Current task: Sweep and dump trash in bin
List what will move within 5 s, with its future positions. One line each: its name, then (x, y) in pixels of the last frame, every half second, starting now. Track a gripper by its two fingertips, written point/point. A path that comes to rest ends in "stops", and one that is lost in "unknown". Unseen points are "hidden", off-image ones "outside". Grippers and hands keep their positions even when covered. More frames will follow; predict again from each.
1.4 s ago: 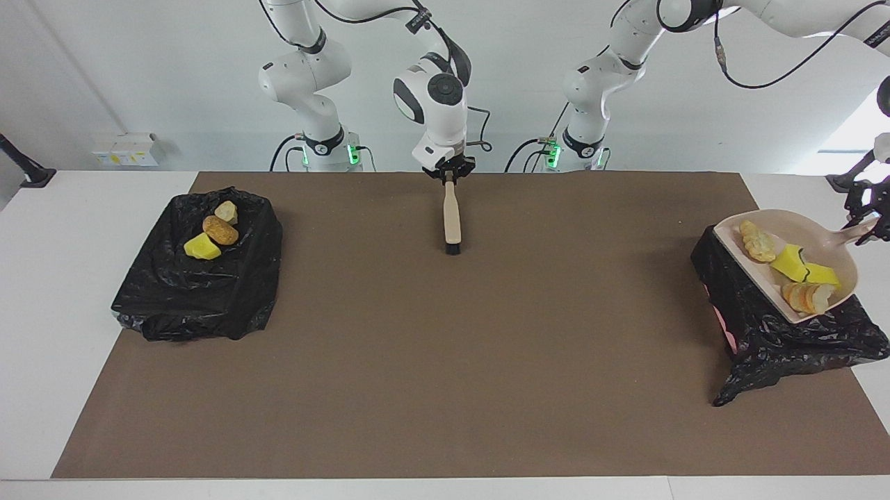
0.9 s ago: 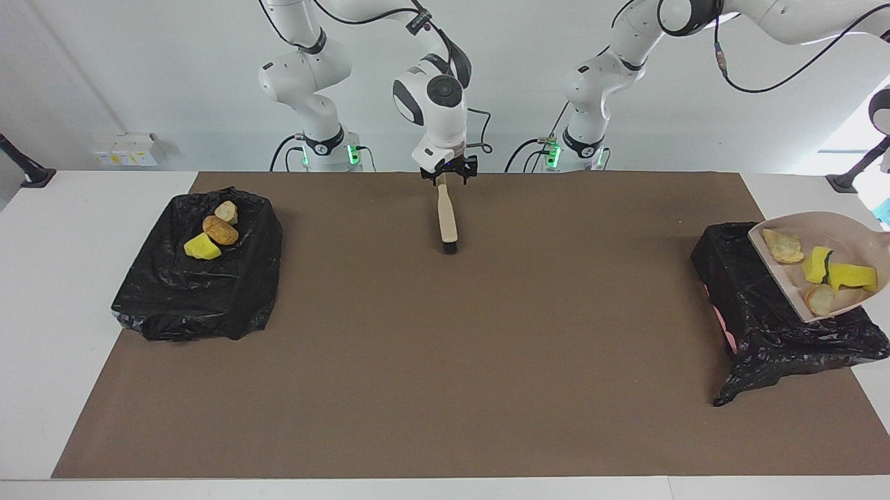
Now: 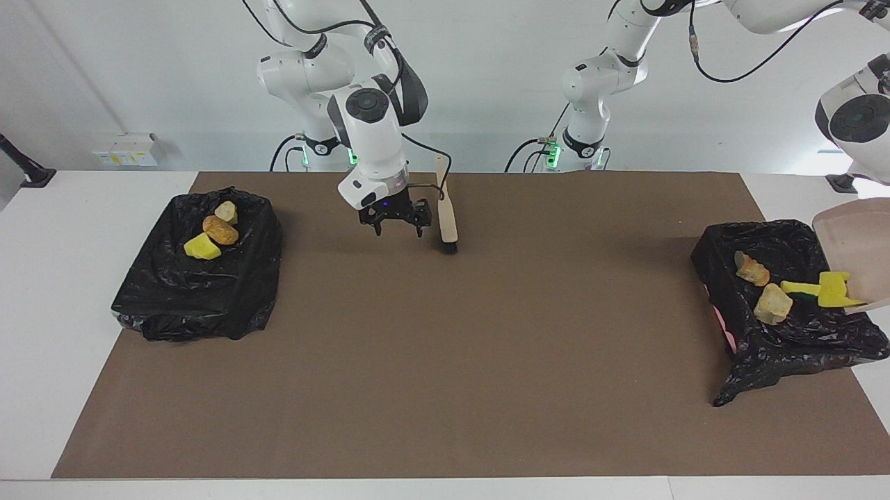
beige dustpan: (865, 253) (863, 247) (804, 261) (731, 285) (668, 312) (584, 326) (516, 340) (486, 353) (480, 358) stops
yellow sponge piece: (836, 289) (836, 311) (841, 319) stops
robot's left gripper: outside outside outside (792, 239)/(805, 249) (699, 253)/(713, 260) (591, 268)/(604, 271) (509, 276)/(523, 278) (470, 294)/(483, 294) (465, 298)/(479, 298) (455, 289)/(494, 286) (523, 296)/(564, 290)
robot's right gripper: (381, 233)/(419, 235) (377, 229)/(416, 230) (343, 204)/(385, 206) (245, 186)/(290, 188) (192, 168)/(243, 171) (194, 166)/(244, 169) (197, 156)/(247, 158) (198, 156)/(247, 157) (198, 156)/(248, 157) (209, 156)/(260, 156) (208, 157)/(258, 158)

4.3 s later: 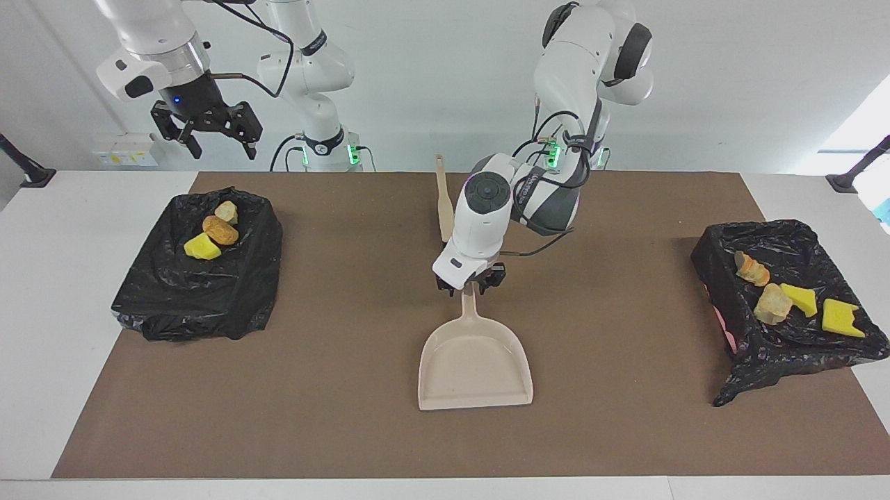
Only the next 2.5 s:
robot's left gripper: (453, 294)/(480, 292) (493, 289)/(534, 282) (576, 295)/(618, 291) (660, 250)/(706, 251) (690, 218)/(736, 220) (692, 196)/(740, 199)

